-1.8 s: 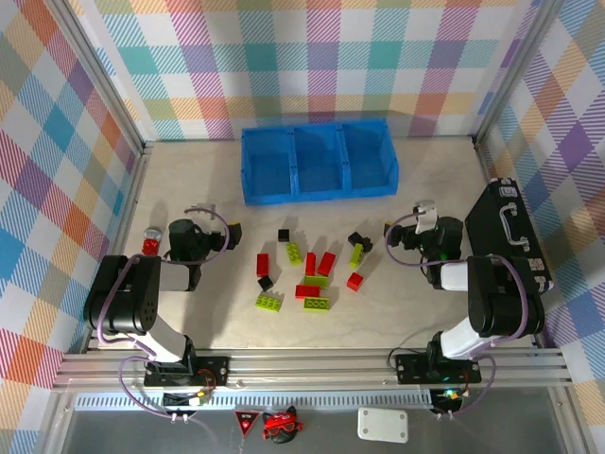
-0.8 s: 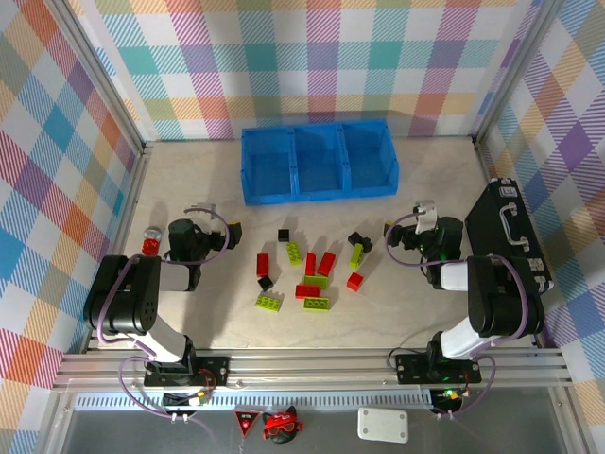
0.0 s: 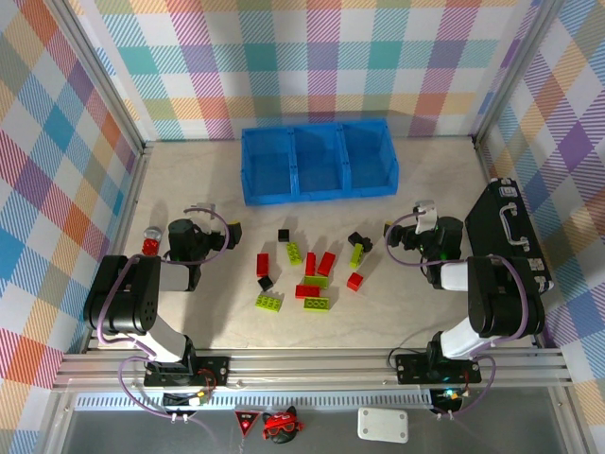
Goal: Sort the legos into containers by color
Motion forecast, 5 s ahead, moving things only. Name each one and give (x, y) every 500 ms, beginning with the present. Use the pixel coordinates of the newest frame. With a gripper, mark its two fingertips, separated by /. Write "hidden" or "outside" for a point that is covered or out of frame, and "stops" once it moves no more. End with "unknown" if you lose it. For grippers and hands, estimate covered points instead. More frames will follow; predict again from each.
small red lego brick: (354, 281) (354, 281) (354, 281) (354, 281) (354, 281) (354, 281) (354, 281) hidden hidden hidden (361, 177)
robot's left gripper: (206, 219)/(235, 222) (193, 211)/(224, 211) (180, 190)/(210, 183) (181, 198)/(213, 191) (186, 205)/(217, 200) (192, 207)/(222, 202) stops
robot's right gripper: (389, 223)/(417, 217) (398, 207)/(429, 205) (394, 209)/(415, 214) (363, 237)/(382, 239) (352, 267)/(373, 266) (347, 286)/(369, 285) (344, 284)/(362, 283) (340, 282)/(355, 280) (345, 276)/(356, 275) (352, 214)/(363, 213) (358, 176)/(367, 177)

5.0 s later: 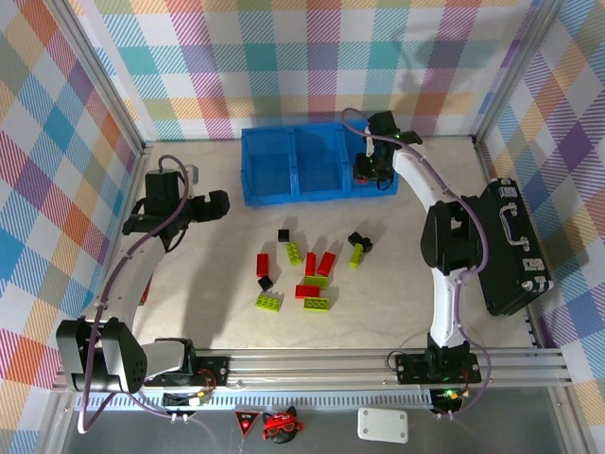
small red lego brick: (361, 177) (360, 181) (361, 187) (365, 190) stops
long red lego brick: (263, 265) (263, 265) (263, 265) (263, 265) (263, 265) (263, 265) (263, 265) (263, 265) (266, 260) (279, 244) (299, 220)
robot's left gripper: (192, 203)/(222, 199) (191, 203)/(222, 199) (192, 202)/(223, 199) (198, 206)/(227, 201) (202, 203)/(233, 196) (229, 225)/(261, 221) (247, 246)/(276, 243) (247, 261)/(268, 258) (257, 266)/(269, 265) (277, 239)/(286, 236) (300, 219)/(306, 212)
robot's right gripper: (358, 176)/(367, 177) (357, 182)/(366, 183) (356, 190)/(365, 190) (360, 189)/(369, 189) (362, 195)/(376, 194) (368, 181)/(385, 182) (369, 237)/(386, 240) (367, 252)/(383, 256) (363, 254)/(378, 258) (339, 251)/(352, 253) (316, 238)/(329, 236)

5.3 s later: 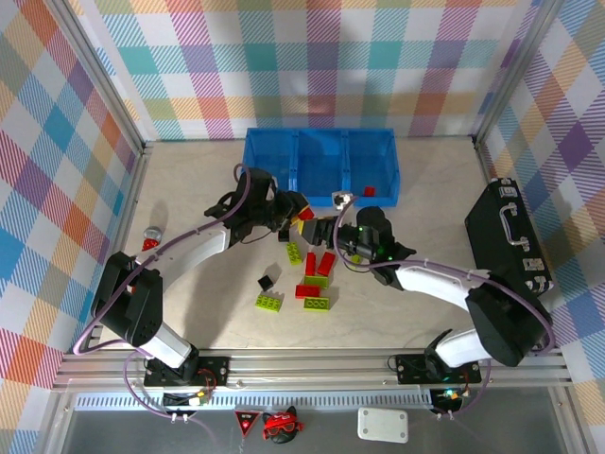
long red lego brick: (303, 212) (299, 207) (301, 207) (312, 204) (350, 185) (364, 173) (359, 180) stops
robot's left gripper: (303, 213)/(308, 206) (297, 208)/(302, 200) (297, 214)/(307, 199) (288, 215)/(300, 200) (275, 219)/(289, 204) (265, 220)/(280, 206) (252, 226)/(269, 212) (257, 235)/(275, 226) (292, 245)/(306, 243) (300, 263)/(314, 263) (304, 267)/(315, 267)
robot's right gripper: (300, 224)/(312, 221) (299, 216)/(305, 215) (301, 215)/(304, 214) (315, 213)/(319, 213) (367, 191)/(372, 193) (366, 178)/(370, 180) (358, 184)/(366, 187) (367, 169)/(377, 173) (379, 202)/(390, 205) (382, 216)/(392, 219) (383, 215)/(394, 218)

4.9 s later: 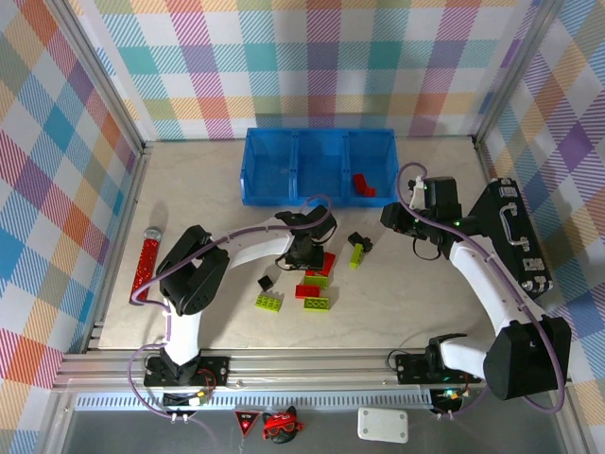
long red lego brick: (310, 264) (311, 258) (321, 250) (337, 239) (350, 231) (352, 235) (354, 231) (366, 213) (375, 191) (379, 182) (379, 189)
robot's left gripper: (304, 266)/(316, 267) (306, 264)/(314, 264) (308, 244)/(316, 244) (331, 235)/(337, 237) (347, 234)/(351, 237) (348, 236)/(352, 239) (340, 231)/(351, 238) (305, 223)/(320, 229) (293, 229)/(308, 234) stops
robot's right gripper: (383, 215)/(393, 219) (383, 218)/(392, 221) (382, 221)/(391, 225) (362, 220)/(374, 229) (351, 219)/(361, 230) (350, 225)/(356, 232) (352, 223)/(358, 228) (368, 200)/(377, 203) (378, 169)/(388, 170) (374, 178)/(384, 178) (371, 182)/(387, 181)

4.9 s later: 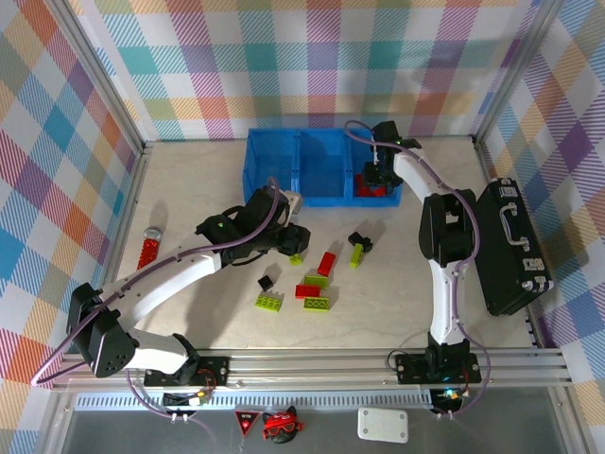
robot's left gripper: (290, 232)/(305, 237) (296, 234)/(310, 239) (308, 239)/(323, 243) (305, 245)/(320, 248) (282, 231)/(297, 232) stops
robot's right gripper: (371, 183)/(386, 182) (374, 167)/(390, 167) (378, 196)/(395, 197) (364, 229)/(380, 231) (360, 244)/(375, 246) (359, 243)/(372, 243) (358, 231)/(371, 232) (356, 236)/(369, 236) (356, 238)/(368, 238) (379, 240)/(393, 241) (375, 237)/(391, 248)

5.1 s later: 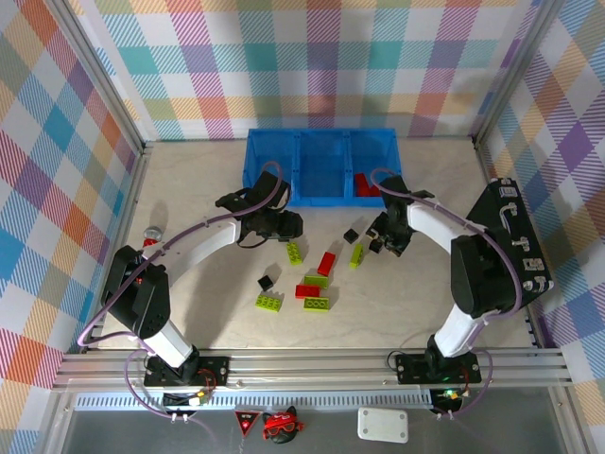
small black lego brick: (375, 246) (374, 247) (374, 247) (374, 247) (374, 247) (374, 247) (374, 241) (369, 205) (362, 191) (353, 185) (341, 181)
robot's left gripper: (283, 229)/(296, 229) (282, 229)/(296, 229) (288, 228)/(302, 227) (328, 223)/(342, 224) (326, 228)/(340, 228) (324, 227)/(338, 228) (318, 224)/(332, 224) (332, 194)/(348, 195) (338, 194)/(352, 194) (316, 180)/(324, 171) (324, 181)/(328, 168)
robot's right gripper: (374, 238)/(391, 249) (371, 241)/(385, 252) (370, 238)/(387, 249) (378, 225)/(394, 238) (368, 241)/(380, 251) (369, 243)/(381, 252) (371, 238)/(379, 244) (367, 201)/(372, 210) (364, 187)/(367, 195) (354, 202)/(359, 195) (335, 183)/(341, 172)

